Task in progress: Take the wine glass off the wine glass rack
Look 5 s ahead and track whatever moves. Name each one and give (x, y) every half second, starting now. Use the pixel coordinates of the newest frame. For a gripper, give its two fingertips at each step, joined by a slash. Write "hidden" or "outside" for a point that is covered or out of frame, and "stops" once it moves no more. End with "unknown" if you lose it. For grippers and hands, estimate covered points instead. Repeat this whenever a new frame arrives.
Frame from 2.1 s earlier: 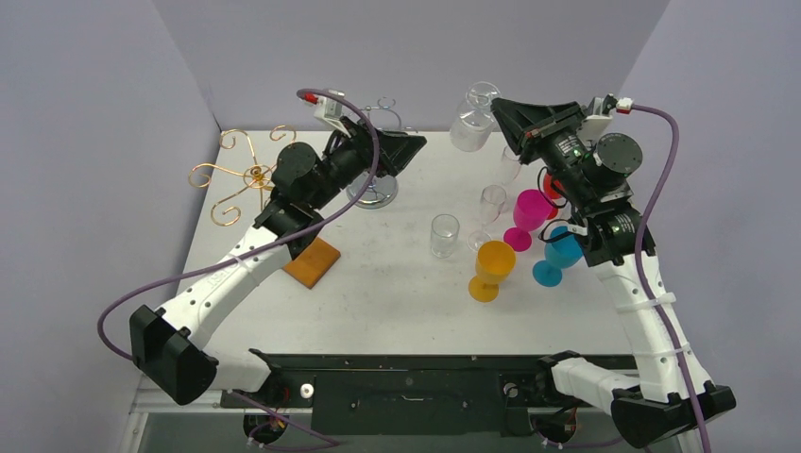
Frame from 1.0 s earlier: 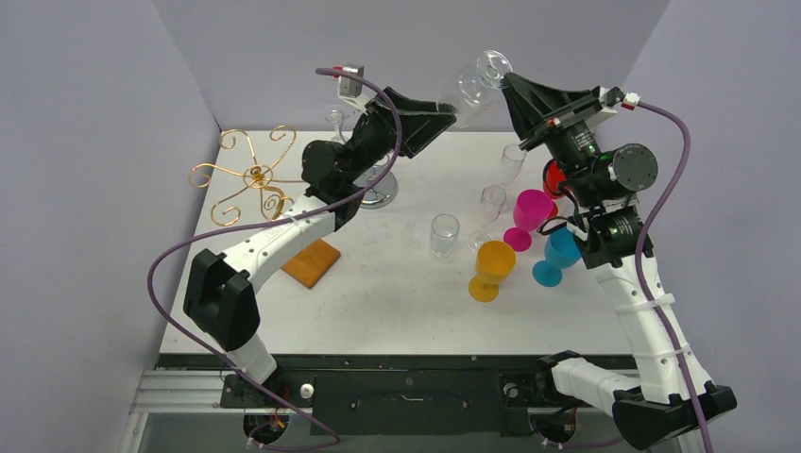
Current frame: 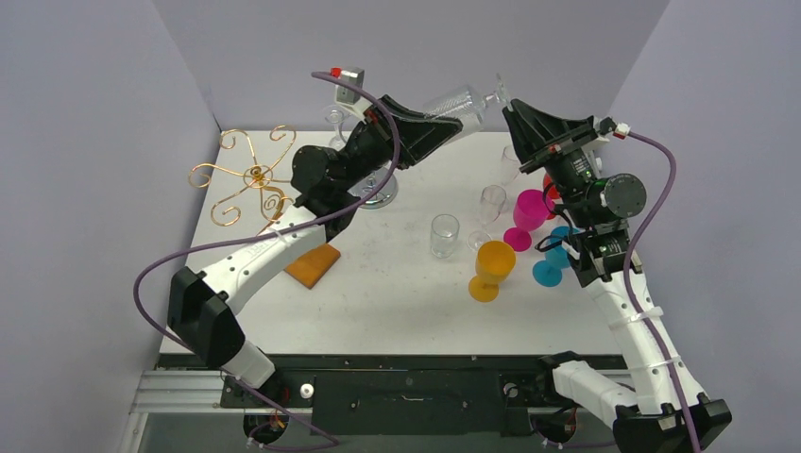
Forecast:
clear short-stemmed goblet: (459, 110) (438, 147) (417, 205) (429, 240) (447, 256) (445, 267) (440, 275) (437, 283) stops
robot's left gripper: (460, 121)/(460, 123) (441, 145)/(443, 146) (423, 215)/(427, 216) (428, 265)/(432, 267) (438, 287)/(442, 289) (439, 293)/(442, 295) (437, 281)/(452, 290) (424, 255)/(447, 268) (352, 250)/(381, 255) (340, 272)/(369, 274) (334, 280)/(361, 276)
robot's right gripper: (511, 102)/(507, 105) (515, 125)/(511, 152) (517, 132)/(533, 157) (509, 142)/(531, 166) (512, 143)/(536, 166) (515, 145)/(539, 169) (515, 146)/(540, 169) (515, 145)/(540, 169) (508, 147)/(533, 170) (499, 148)/(524, 170) (498, 150)/(524, 171)

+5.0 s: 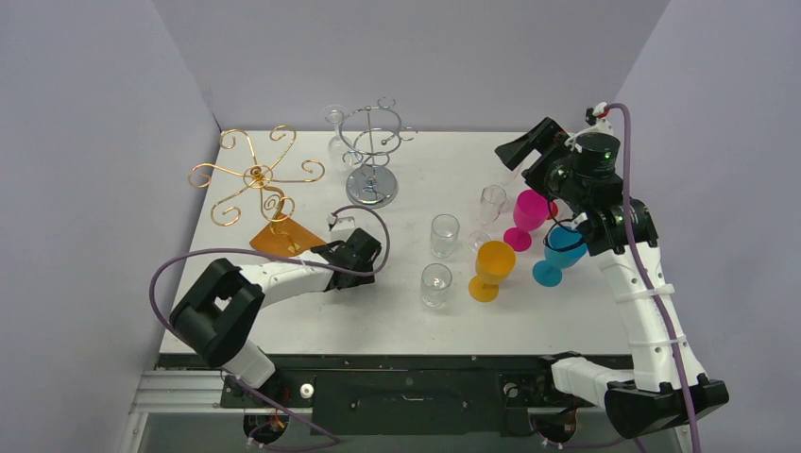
gold wire rack with wooden base: (268, 204) (254, 196) (236, 186) (212, 172) stops
robot's left gripper: (334, 280)/(361, 276) (324, 268)/(349, 259) (303, 253)/(324, 238) (282, 235)/(300, 218) (289, 232)/(309, 216) (305, 215)/(326, 200) (312, 163)/(329, 148) (316, 131)/(330, 117) (316, 126)/(326, 115) (322, 123)/(327, 117) (323, 114)/(324, 112)

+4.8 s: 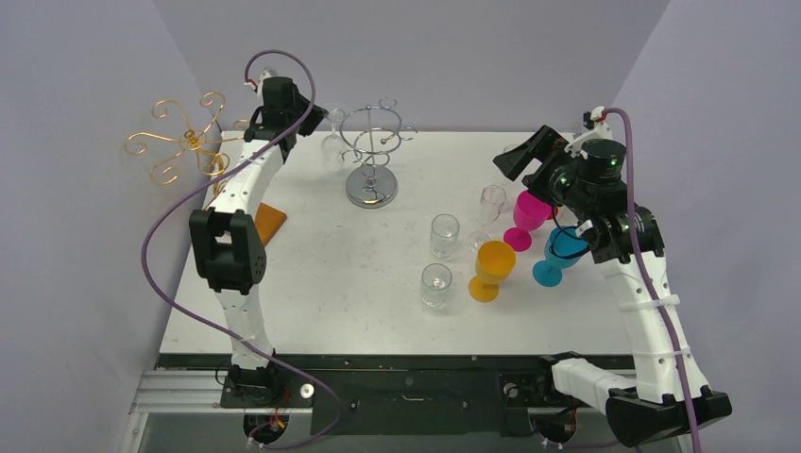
clear long-stemmed wine glass: (334, 139) (331, 139) (324, 139) (320, 132) (318, 125) (310, 114) (305, 103) (324, 113) (363, 139) (402, 148) (408, 145)
robot's left gripper: (324, 116)/(326, 114) (324, 113)/(325, 112) (320, 111)/(321, 110) (320, 105)/(321, 103) (315, 98)/(316, 96) (305, 89)/(306, 88) (297, 72)/(298, 71) (290, 74)/(290, 72) (343, 109)/(343, 107) (379, 117)/(379, 115) (381, 109)/(381, 107)
robot's right gripper: (497, 159)/(524, 177) (497, 159)/(524, 177) (497, 159)/(524, 177) (497, 159)/(524, 177) (497, 162)/(524, 179) (496, 162)/(524, 179) (479, 158)/(506, 172) (446, 163)/(471, 175) (418, 170)/(436, 180) (418, 167)/(425, 177) (426, 164)/(423, 173)

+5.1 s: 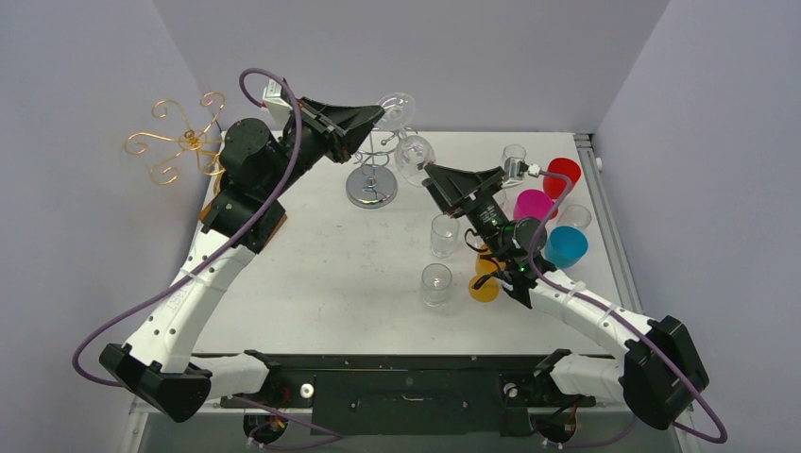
clear long-stemmed wine glass: (409, 144) (414, 141) (425, 151) (452, 147) (435, 162) (403, 207) (395, 229) (396, 244) stops
robot's left gripper: (381, 109)/(381, 107) (380, 106)/(379, 104) (374, 115)/(373, 113) (384, 154)/(374, 128) (330, 191)/(347, 168) (301, 191)/(333, 176) (299, 195)/(333, 181) (300, 195)/(334, 181) (303, 196)/(337, 182) (308, 196)/(342, 183) (318, 193)/(355, 184)
robot's right gripper: (427, 165)/(423, 174) (436, 163)/(425, 166) (452, 161)/(447, 161) (470, 161)/(469, 162) (456, 143)/(459, 145) (388, 212)/(394, 211) (379, 239)/(383, 238) (381, 250)/(386, 249) (375, 249)/(389, 244) (375, 231)/(398, 225) (418, 178)/(457, 179)

